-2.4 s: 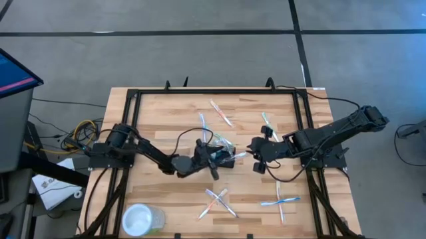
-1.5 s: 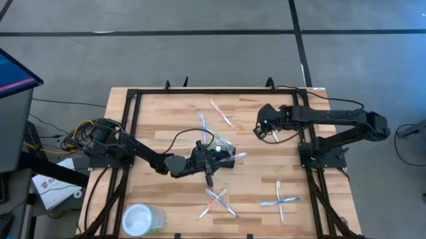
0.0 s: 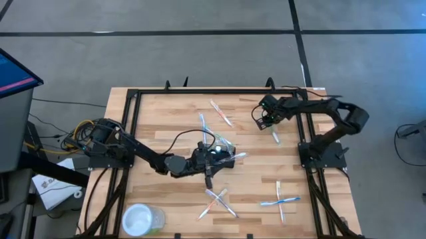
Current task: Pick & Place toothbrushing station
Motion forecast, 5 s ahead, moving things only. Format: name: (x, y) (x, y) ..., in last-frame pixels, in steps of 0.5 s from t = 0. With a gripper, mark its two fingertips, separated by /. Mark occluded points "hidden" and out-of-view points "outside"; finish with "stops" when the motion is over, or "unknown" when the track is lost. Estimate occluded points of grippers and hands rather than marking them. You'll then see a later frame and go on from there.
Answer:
green wrapped toothbrush: (272, 129) (267, 126) (262, 123) (256, 121) (246, 122) (240, 128) (237, 139) (232, 146) (230, 148) (226, 150) (219, 151)
robot's left gripper: (225, 157)/(227, 164) (225, 156)/(227, 164) (225, 156)/(227, 164) (225, 156)/(227, 164) (225, 156)/(227, 163) (225, 153)/(227, 160) (225, 145)/(227, 153) (227, 144)/(228, 152) (227, 140)/(228, 148) (227, 142)/(227, 148) (227, 147)/(227, 147)
robot's right gripper: (266, 123)/(270, 121) (264, 121)/(265, 120) (258, 120)/(258, 120) (252, 115)/(252, 115) (243, 117)/(243, 117) (238, 125)/(238, 125) (238, 141)/(238, 141) (231, 146)/(231, 146) (228, 146)/(228, 146) stops

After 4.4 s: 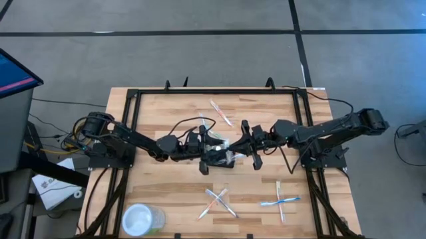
green wrapped toothbrush: (228, 150) (220, 151) (213, 151) (205, 152) stops
robot's left gripper: (227, 141)/(227, 149) (227, 146)/(227, 147) (224, 147)/(224, 147) (204, 147)/(204, 147) (201, 146)/(201, 146) (201, 142)/(201, 143) (206, 147)/(206, 148) (206, 149)/(206, 150) (206, 148)/(207, 151) (205, 146)/(206, 149) (195, 143)/(196, 146)

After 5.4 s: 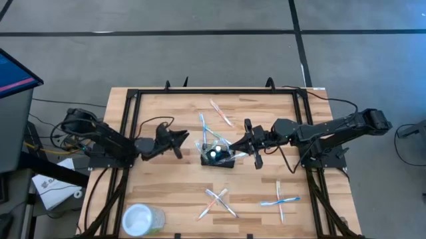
robot's left gripper: (187, 130)/(189, 133) (190, 122)/(191, 123) (192, 120)/(194, 121) (195, 124)/(199, 124) (199, 122)/(203, 123) (199, 122)/(203, 123) (203, 121)/(203, 121) (203, 120)/(203, 120) (204, 115)/(204, 115) (206, 115)/(206, 115) (205, 120)/(205, 120)

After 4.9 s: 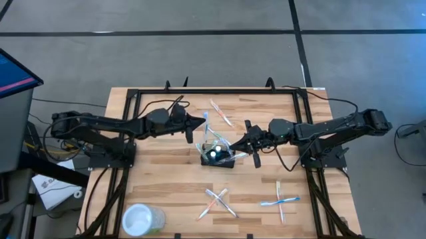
blue wrapped toothbrush: (206, 126) (206, 132) (207, 135) (208, 136) (207, 136) (205, 139) (204, 142) stops
robot's left gripper: (205, 119)/(205, 119) (206, 126)/(206, 126) (206, 129)/(206, 129) (207, 130)/(207, 130) (206, 130)/(206, 130) (204, 135)/(204, 135) (204, 136)/(204, 136) (201, 141)/(201, 141) stops
robot's right gripper: (230, 148)/(230, 148) (230, 148)/(230, 148) (230, 148)/(230, 148) (230, 149)/(230, 149) (230, 149)/(230, 149) (230, 149)/(230, 149) (230, 149)/(230, 149) (230, 149)/(230, 149) (230, 147)/(230, 147) (231, 120)/(231, 120) (229, 114)/(229, 113)

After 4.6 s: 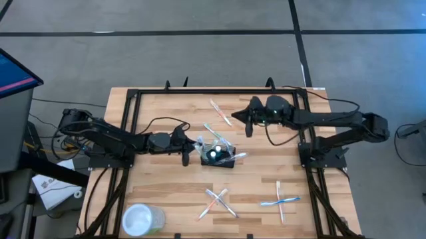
orange wrapped toothbrush: (222, 114) (222, 114) (222, 114) (222, 114) (222, 114) (221, 114) (220, 115) (218, 112) (216, 109) (212, 107) (205, 109)
robot's left gripper: (202, 145)/(202, 145) (202, 142)/(202, 143) (201, 141)/(202, 144) (200, 145)/(201, 148) (200, 149)/(201, 152) (200, 149)/(201, 152) (200, 149)/(201, 152) (200, 149)/(201, 152) (201, 146)/(202, 149) (197, 132)/(198, 134) (193, 121)/(194, 123)
robot's right gripper: (231, 115)/(231, 115) (227, 115)/(227, 114) (224, 115)/(227, 111) (222, 116)/(225, 112) (227, 121)/(230, 118) (229, 127)/(232, 123) (232, 125)/(233, 125) (233, 126)/(233, 126) (230, 120)/(230, 120) (227, 120)/(227, 120) (221, 125)/(221, 125)

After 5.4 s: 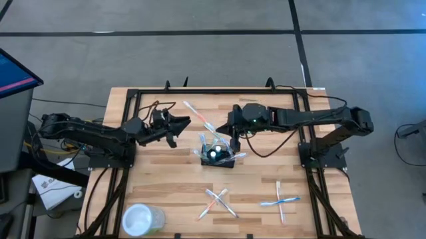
orange wrapped toothbrush: (200, 117) (197, 120) (196, 121) (196, 121) (197, 122) (198, 126) (198, 130) (197, 132) (193, 134) (193, 139) (194, 143)
robot's left gripper: (190, 118)/(191, 120) (189, 116)/(189, 121) (189, 115)/(189, 121) (189, 115)/(189, 120) (196, 115)/(196, 120) (197, 120)/(197, 120) (197, 125)/(197, 126) (198, 127)/(198, 128) (194, 129)/(194, 130) (195, 136)/(195, 136) (195, 140)/(195, 140)
robot's right gripper: (217, 131)/(217, 131) (213, 134)/(213, 134) (212, 136)/(212, 136) (212, 137)/(212, 137) (213, 139)/(213, 139) (213, 138)/(213, 138) (216, 139)/(216, 139) (219, 140)/(219, 140) (223, 145)/(223, 142) (227, 150)/(226, 146) (227, 152)/(227, 148)

